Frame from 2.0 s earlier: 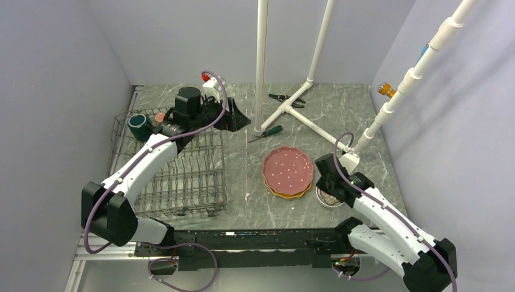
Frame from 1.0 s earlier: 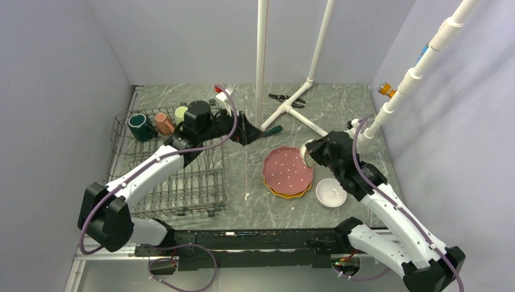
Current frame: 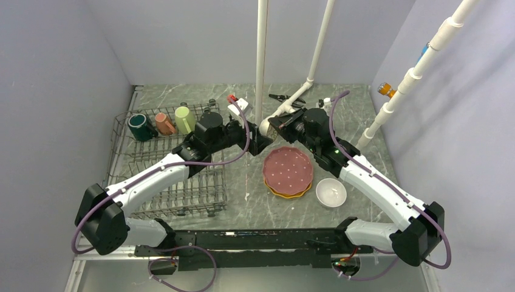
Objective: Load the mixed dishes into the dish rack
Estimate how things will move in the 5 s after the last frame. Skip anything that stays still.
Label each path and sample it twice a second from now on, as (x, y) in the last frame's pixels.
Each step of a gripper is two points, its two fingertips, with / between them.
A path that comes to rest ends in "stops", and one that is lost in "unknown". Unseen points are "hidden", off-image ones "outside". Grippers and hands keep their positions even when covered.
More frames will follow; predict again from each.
patterned cream bowl: (269, 128) (266, 128) (262, 127) (258, 125) (252, 122) (244, 119) hidden hidden (146, 182) (140, 193) (139, 197)
robot's left gripper: (258, 127)/(272, 140) (259, 129)/(270, 140) (258, 130)/(265, 137) (252, 127)/(260, 133) (247, 125)/(255, 131) (237, 122)/(247, 127) (197, 134)/(208, 136) (148, 161)/(161, 161) (140, 181)/(150, 179) (135, 196)/(143, 191) (135, 201)/(142, 196)
robot's right gripper: (270, 119)/(271, 120) (267, 120)/(267, 121) (265, 121)/(265, 121) (261, 116)/(265, 123) (269, 120)/(285, 132) (292, 145)/(312, 152) (301, 150)/(324, 156) (296, 152)/(319, 157) stops

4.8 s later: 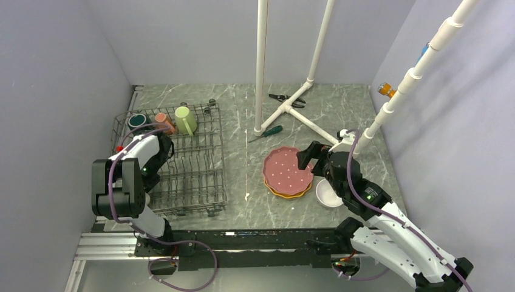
white bowl: (331, 194) (331, 194) (331, 194) (331, 194) (331, 194) (331, 194) (331, 193) (333, 180) (295, 145) (274, 139) (266, 136)
robot's left gripper: (135, 200)/(142, 195) (133, 203)/(150, 190) (137, 183)/(156, 165) (198, 133)/(208, 146) (242, 113)/(260, 125) (240, 130)/(258, 146) (248, 135)/(265, 155) (251, 137)/(267, 156) (261, 138)/(271, 152) (255, 132)/(269, 150) (249, 132)/(265, 149)
robot's right gripper: (298, 153)/(321, 157) (298, 152)/(320, 157) (298, 153)/(320, 157) (298, 153)/(321, 158) (316, 166)/(337, 176) (318, 177)/(332, 186) (322, 181)/(327, 186) (330, 167)/(331, 168) (297, 131)/(297, 131) (271, 128)/(271, 129) (267, 125)/(267, 126)

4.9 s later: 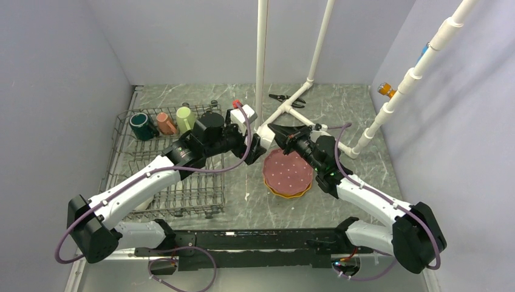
white bowl: (266, 136) (260, 135) (258, 134) (258, 134) (254, 131) (253, 129) (252, 128) hidden hidden (176, 172) (180, 180)
robot's left gripper: (249, 133)/(266, 149) (249, 132)/(264, 147) (249, 131)/(262, 144) (249, 133)/(261, 144) (245, 131)/(258, 142) (241, 130)/(254, 141) (239, 129)/(252, 139) (230, 127)/(244, 136) (192, 131)/(209, 137) (170, 162)/(188, 163) (176, 174)/(192, 173)
robot's right gripper: (268, 125)/(268, 126) (260, 125)/(260, 126) (259, 125)/(259, 125) (259, 125)/(258, 125) (259, 121)/(257, 125) (262, 114)/(254, 135) (264, 119)/(262, 141) (298, 143)/(304, 164) (304, 150)/(316, 168) (303, 155)/(316, 171) (301, 157)/(315, 172)

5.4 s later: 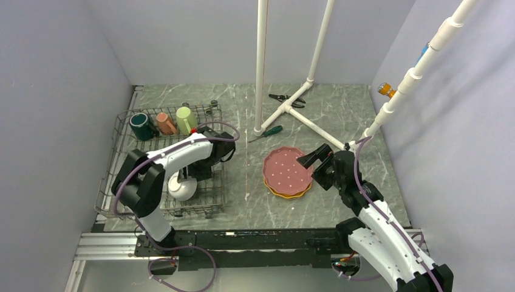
white bowl: (183, 187) (185, 191) (186, 194) (185, 196) (191, 194) (196, 191) stops
robot's left gripper: (180, 180)/(194, 180) (181, 184)/(194, 184) (184, 187)/(198, 188) (183, 191)/(197, 194) (183, 189)/(205, 191) (188, 148)/(212, 149) (213, 110)/(233, 122) (203, 119)/(225, 129) (209, 119)/(232, 130) (215, 120)/(236, 132) (218, 121)/(238, 133)
robot's right gripper: (299, 159)/(312, 174) (299, 159)/(313, 174) (299, 158)/(312, 173) (299, 159)/(312, 174) (299, 160)/(312, 174) (296, 162)/(311, 175) (294, 171)/(311, 176) (306, 174)/(318, 178) (305, 176)/(312, 183) (305, 179)/(310, 185) (302, 180)/(306, 186)

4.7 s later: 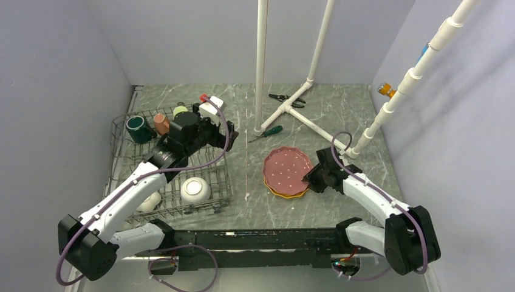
pink dotted plate: (288, 170) (287, 169) (290, 169) (291, 169) (289, 165) (286, 155) (285, 148) (284, 146) (283, 143) stops
robot's left gripper: (217, 121)/(238, 133) (218, 121)/(239, 133) (218, 120)/(239, 133) (221, 122)/(241, 134) (237, 127)/(253, 140) (244, 135)/(256, 140) (254, 137)/(262, 139) (260, 143)/(266, 143) (263, 149)/(267, 148) (262, 145)/(267, 145) (263, 144)/(264, 144)
robot's right gripper: (304, 180)/(308, 185) (303, 181)/(306, 186) (306, 185)/(306, 185) (306, 185)/(306, 186) (304, 181)/(304, 182) (302, 172)/(302, 172) (299, 166)/(299, 167) (299, 162)/(299, 163) stops

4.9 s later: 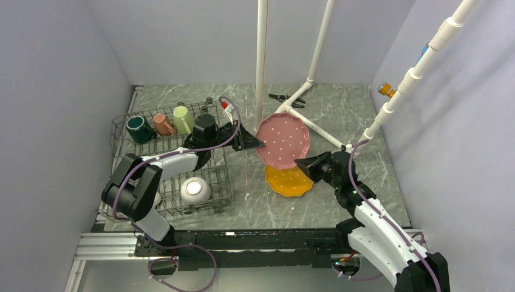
pink dotted plate: (282, 141) (278, 145) (264, 155) (246, 151) (231, 146) (207, 144) (170, 147) (158, 150) (161, 155) (163, 158) (163, 158)
robot's left gripper: (263, 144)/(264, 144) (257, 146)/(259, 147) (249, 150)/(252, 153) (234, 130)/(237, 132) (224, 135)/(227, 136) (179, 118)/(184, 118) (141, 125)/(145, 126) (145, 132)/(149, 133) (151, 135)/(154, 136) (154, 139)/(158, 140) (145, 139)/(167, 144)
robot's right gripper: (296, 160)/(296, 161) (291, 151)/(299, 163) (300, 156)/(315, 165) (304, 160)/(321, 166) (300, 161)/(317, 167) (299, 161)/(316, 167) (297, 163)/(314, 168) stops

